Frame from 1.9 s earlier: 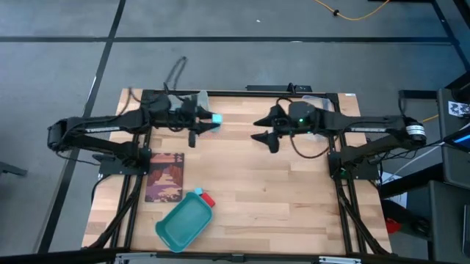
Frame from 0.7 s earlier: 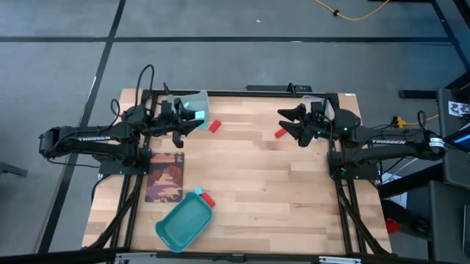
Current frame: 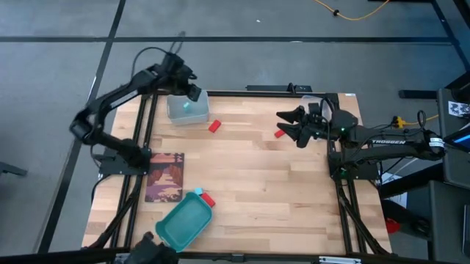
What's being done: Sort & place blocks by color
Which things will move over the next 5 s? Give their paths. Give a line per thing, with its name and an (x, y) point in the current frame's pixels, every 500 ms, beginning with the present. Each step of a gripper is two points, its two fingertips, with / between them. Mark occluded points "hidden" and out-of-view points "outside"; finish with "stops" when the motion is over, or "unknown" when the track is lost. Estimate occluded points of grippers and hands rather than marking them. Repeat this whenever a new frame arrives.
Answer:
robot's left gripper: (196, 90)/(199, 92) (195, 104)/(200, 106) (197, 109)/(201, 111) (197, 109)/(203, 112) (201, 103)/(206, 106) (208, 86)/(211, 92) (205, 109)/(205, 116) stops
robot's right gripper: (277, 124)/(276, 114) (276, 125)/(276, 115) (276, 125)/(276, 115) (276, 125)/(276, 115) (276, 125)/(276, 115) (276, 124)/(276, 115) (276, 124)/(276, 115) (276, 124)/(276, 115) (283, 122)/(296, 121) (279, 125)/(293, 130) (279, 131)/(290, 139)

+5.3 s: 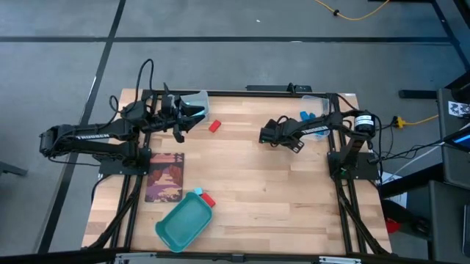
long red block: hidden hidden hidden hidden (272, 158) (265, 154) (255, 144) (242, 141) (244, 143) (242, 147) (242, 148)
robot's left gripper: (204, 108)/(205, 115) (204, 108)/(205, 115) (204, 108)/(205, 115) (204, 108)/(205, 115) (206, 113)/(205, 120) (209, 119)/(208, 126) (220, 135)/(219, 143) (227, 134)/(227, 143) (236, 138)/(236, 147) (238, 139)/(237, 148) (238, 145)/(237, 154)
robot's right gripper: (277, 131)/(288, 140) (281, 134)/(289, 140) (284, 138)/(287, 141) (283, 141)/(287, 143) (277, 156)/(280, 153) (266, 159)/(266, 156) (258, 148)/(258, 143) (244, 146)/(245, 141) (245, 148)/(245, 143) (244, 152)/(245, 147) (244, 153)/(245, 148)

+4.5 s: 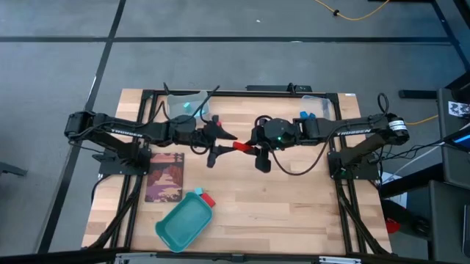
long red block: (242, 147) (242, 148) (242, 148) (239, 147) (233, 143) (227, 139) (217, 135) (207, 143) (187, 188) hidden (178, 225)
robot's left gripper: (238, 139)/(237, 148) (238, 145)/(237, 154) (238, 145)/(237, 154) (238, 144)/(238, 151) (238, 145)/(238, 150) (220, 131)/(220, 136) (204, 126)/(204, 131) (205, 138)/(203, 143) (180, 195)/(180, 200) (176, 219)/(177, 224) (178, 220)/(179, 225)
robot's right gripper: (244, 152)/(245, 147) (244, 153)/(245, 148) (243, 153)/(243, 148) (243, 153)/(243, 148) (244, 156)/(245, 146) (271, 144)/(277, 129) (275, 139)/(275, 128) (275, 139)/(275, 127) (273, 143)/(274, 131) stops

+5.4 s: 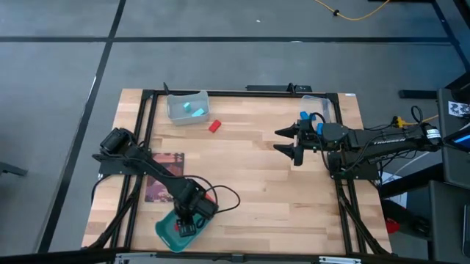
robot's left gripper: (180, 218)/(181, 226) (193, 191)/(194, 197) (209, 178)/(210, 185) (210, 190)/(209, 197) (204, 193)/(203, 200) (204, 188)/(203, 195) (199, 184)/(201, 191) stops

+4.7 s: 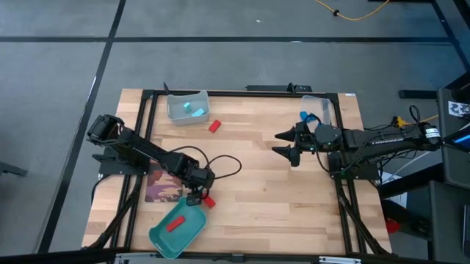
cyan cube: hidden hidden hidden (204, 166) (223, 120) (230, 129) (225, 119) (198, 72) hidden hidden hidden
robot's left gripper: (199, 183)/(200, 195) (199, 183)/(199, 190) (199, 184)/(199, 189) (203, 165)/(204, 170) (221, 118)/(222, 124) (231, 131)/(231, 137) (229, 120)/(230, 125) (192, 71)/(196, 74) (192, 105)/(197, 107) (192, 107)/(197, 109) (192, 107)/(198, 110)
robot's right gripper: (271, 148)/(275, 137) (271, 148)/(275, 137) (271, 148)/(275, 137) (271, 148)/(274, 136) (274, 141)/(273, 127) stops

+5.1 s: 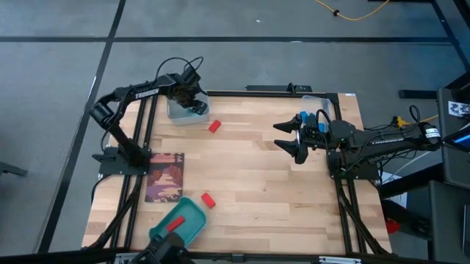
short red block: (214, 126) (214, 126) (214, 126) (214, 126) (214, 126) hidden hidden hidden hidden (225, 122) (224, 139)
robot's left gripper: (192, 107)/(199, 110) (203, 86)/(208, 92) (211, 126)/(211, 134) (210, 128)/(211, 137) (209, 118)/(216, 124) (215, 125)/(222, 130) (212, 123)/(220, 127) (212, 127)/(220, 131) (217, 127)/(221, 130) (222, 119)/(225, 124) (225, 144)/(224, 150)

